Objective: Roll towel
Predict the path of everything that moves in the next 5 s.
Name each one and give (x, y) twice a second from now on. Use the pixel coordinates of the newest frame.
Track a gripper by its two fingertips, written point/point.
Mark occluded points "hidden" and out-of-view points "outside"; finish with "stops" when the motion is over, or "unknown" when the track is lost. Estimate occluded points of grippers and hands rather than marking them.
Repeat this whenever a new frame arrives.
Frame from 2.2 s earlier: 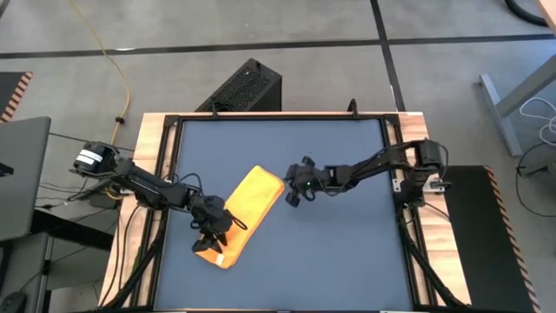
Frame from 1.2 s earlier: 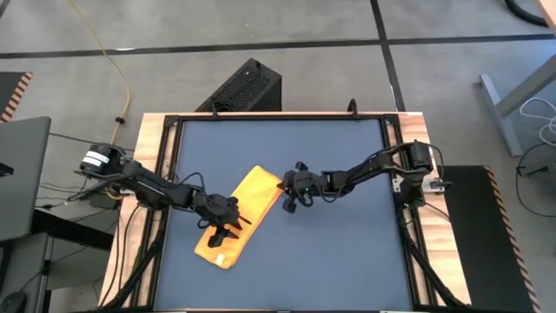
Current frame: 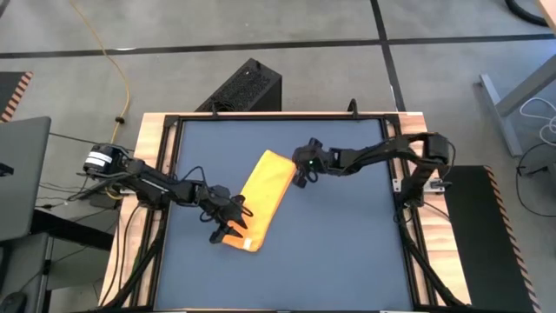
robot's left gripper: (247, 230)/(244, 237) (245, 232)/(241, 239) (236, 231)/(231, 239) (235, 236)/(231, 244) (238, 233)/(234, 242) (235, 222)/(232, 230) (233, 224)/(230, 233) (241, 235)/(238, 244) (245, 237)/(242, 246) (243, 239)/(242, 242) (238, 247)/(238, 247)
robot's right gripper: (291, 161)/(292, 161) (279, 178)/(279, 178) (265, 218)/(265, 217) (258, 232)/(258, 231) (263, 229)/(263, 229) (269, 222)/(269, 221) (271, 215)/(272, 214) (270, 224)/(270, 224) (271, 234)/(271, 234) (270, 236)/(270, 236) (274, 232)/(274, 232)

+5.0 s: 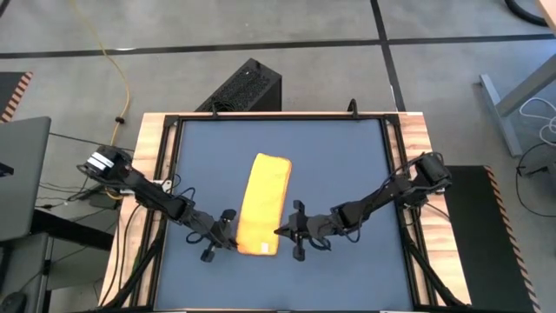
robot's left gripper: (238, 247)/(238, 247) (234, 247)/(232, 250) (236, 249)/(231, 257) (234, 246)/(230, 252) (233, 248)/(233, 248) (232, 250)/(232, 250) stops
robot's right gripper: (274, 232)/(274, 232) (275, 237)/(275, 236) (275, 236)/(275, 234) (275, 235)/(275, 234) (277, 241)/(277, 240) (272, 255)/(272, 254) (267, 260)/(267, 257) (263, 269)/(261, 255) (263, 260)/(261, 248) (265, 259)/(265, 254) (266, 259)/(267, 257)

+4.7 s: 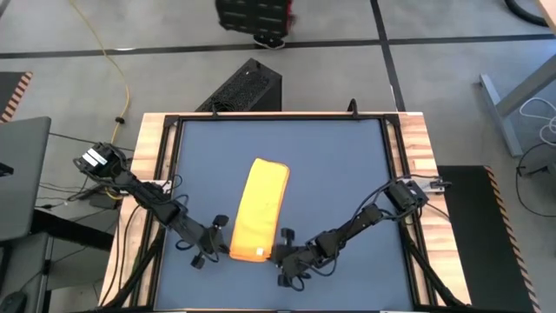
yellow towel: (260, 210) (259, 211) (259, 211) (259, 211) (259, 214) (261, 219) (262, 222) (262, 224) stops
robot's left gripper: (230, 253)/(230, 253) (229, 252)/(229, 252) (227, 246)/(225, 251) (226, 246)/(223, 253) (233, 254)/(229, 260) (236, 262)/(232, 268) (235, 265)/(235, 265) (234, 266)/(234, 266) (232, 272)/(232, 272) (231, 267)/(231, 267) (228, 268)/(227, 270)
robot's right gripper: (267, 258)/(267, 257) (265, 259)/(265, 259) (264, 258)/(264, 258) (266, 257)/(266, 257) (266, 264)/(267, 262) (267, 277)/(266, 269) (270, 281)/(268, 268) (266, 276)/(265, 267) (267, 269)/(268, 268) (267, 283)/(267, 283) (272, 280)/(272, 280)

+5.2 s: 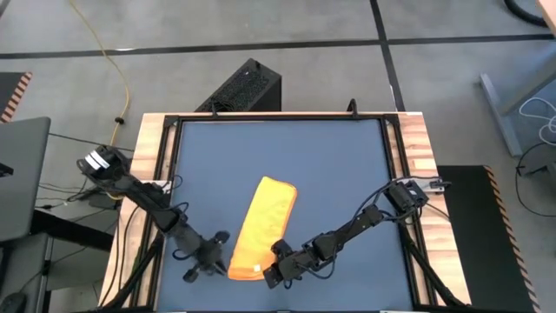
robot's left gripper: (226, 273)/(225, 275) (230, 271)/(226, 277) (243, 271)/(237, 282) (242, 280)/(242, 280) (243, 279)/(243, 279) (245, 270)/(245, 270) (240, 271)/(240, 271) (233, 276)/(232, 277) (224, 269)/(223, 271) (233, 276)/(229, 281) (236, 264)/(229, 275)
robot's right gripper: (271, 278)/(271, 277) (272, 276)/(273, 276) (273, 275)/(273, 275) (272, 278)/(273, 277) (273, 277)/(277, 271) (266, 288)/(267, 278) (257, 287)/(257, 284) (259, 274)/(259, 274) (257, 277)/(257, 276) stops

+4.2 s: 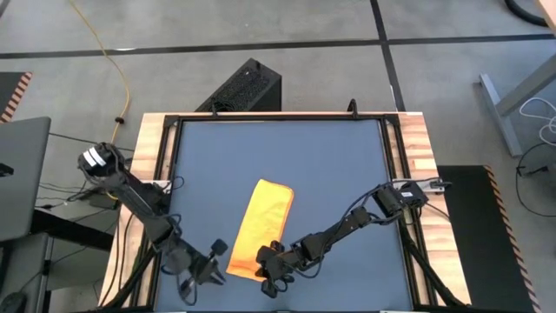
robot's left gripper: (226, 282)/(224, 284) (237, 272)/(231, 281) (235, 265)/(228, 275) (232, 266)/(232, 266) (232, 267)/(232, 267) (231, 267)/(231, 267) (231, 273)/(231, 273) (229, 270)/(229, 270) (227, 264)/(225, 268) (233, 276)/(230, 281) (246, 268)/(240, 278)
robot's right gripper: (257, 277)/(257, 276) (256, 277)/(257, 277) (256, 278)/(256, 277) (254, 279)/(254, 278) (261, 290)/(260, 280) (265, 285)/(265, 273) (268, 277)/(269, 276) (268, 291)/(269, 291) (270, 285)/(271, 284) stops

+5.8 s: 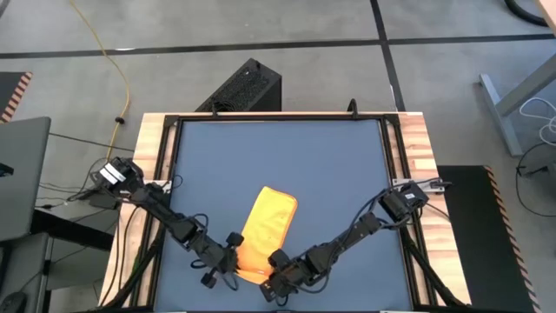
robot's left gripper: (240, 272)/(240, 272) (238, 269)/(238, 269) (238, 264)/(238, 264) (236, 261)/(236, 261) (235, 261)/(235, 261) (234, 260)/(234, 260) (234, 260)/(234, 260) (234, 261)/(234, 261) (232, 259)/(231, 262) (229, 255)/(227, 258) (228, 269)/(226, 272)
robot's right gripper: (268, 283)/(270, 281) (271, 281)/(274, 278) (267, 286)/(268, 282) (260, 284)/(261, 275) (260, 286)/(260, 271) (259, 282)/(260, 267) (260, 282)/(260, 267) (259, 286)/(260, 272) (260, 278)/(261, 277) (263, 283)/(264, 282) (263, 281)/(264, 280)

